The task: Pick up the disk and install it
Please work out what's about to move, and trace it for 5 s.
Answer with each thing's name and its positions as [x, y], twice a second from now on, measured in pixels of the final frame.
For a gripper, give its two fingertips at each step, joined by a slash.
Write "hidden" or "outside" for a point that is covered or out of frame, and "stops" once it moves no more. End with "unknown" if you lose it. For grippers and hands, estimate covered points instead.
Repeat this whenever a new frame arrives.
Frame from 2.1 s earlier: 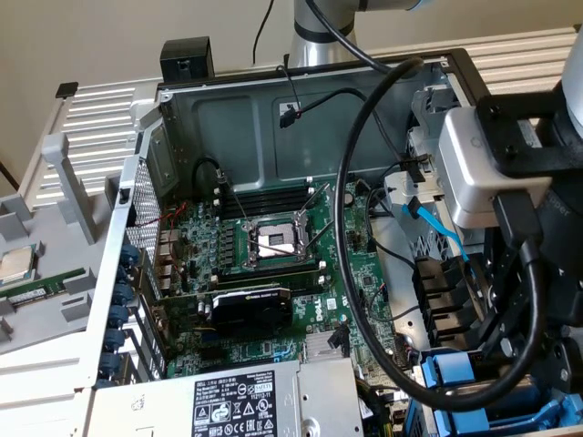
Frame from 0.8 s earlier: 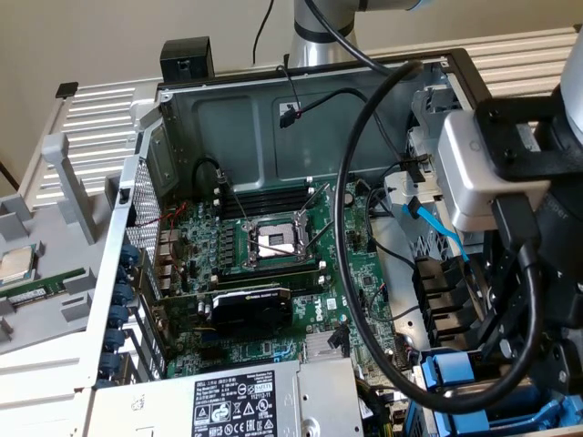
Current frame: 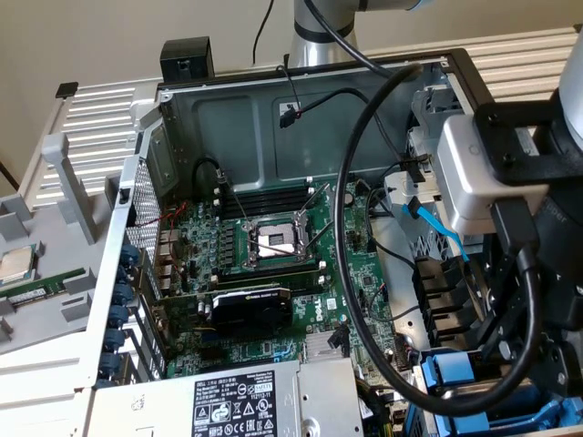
black robot gripper: [481, 357]/[490, 364] [481, 357]/[490, 364] [481, 357]/[490, 365] [481, 358]/[490, 365] [481, 358]/[490, 365] [481, 358]/[490, 366] [480, 356]/[491, 367] [478, 344]/[495, 369] [480, 327]/[500, 361] [486, 308]/[505, 345] [490, 293]/[510, 327]

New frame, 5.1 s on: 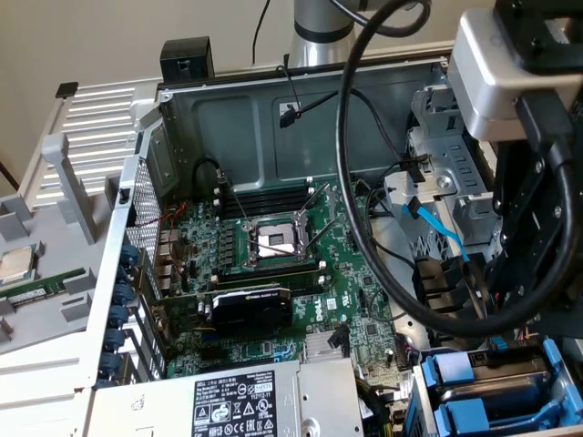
black robot gripper: [491, 290]/[511, 323] [491, 290]/[511, 323] [491, 291]/[510, 322] [492, 296]/[508, 320] [493, 301]/[505, 318] [494, 306]/[503, 316] [495, 309]/[501, 315] [495, 310]/[501, 316] [494, 311]/[501, 318] stops

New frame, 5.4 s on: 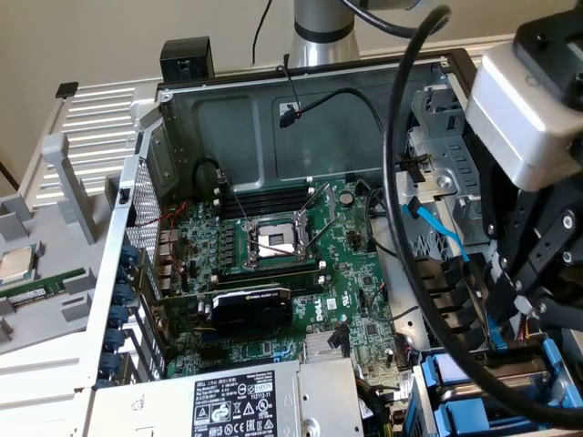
black robot gripper: [493, 316]/[500, 322] [494, 317]/[502, 323] [496, 318]/[503, 323] [497, 318]/[504, 323] [500, 320]/[507, 325] [503, 323]/[510, 327] [505, 325]/[513, 329] [508, 327]/[516, 330] [508, 329]/[516, 332] stops

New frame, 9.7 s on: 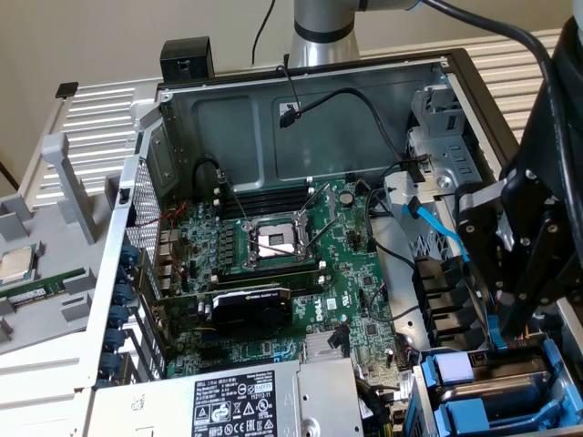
black robot gripper: [506, 337]/[514, 339] [506, 337]/[514, 339] [506, 338]/[514, 339] [506, 338]/[514, 339] [506, 340]/[514, 341] [505, 343]/[513, 343] [506, 345]/[514, 346] [509, 347]/[518, 347] [508, 349]/[517, 349] [506, 351]/[514, 351] [504, 352]/[512, 352]

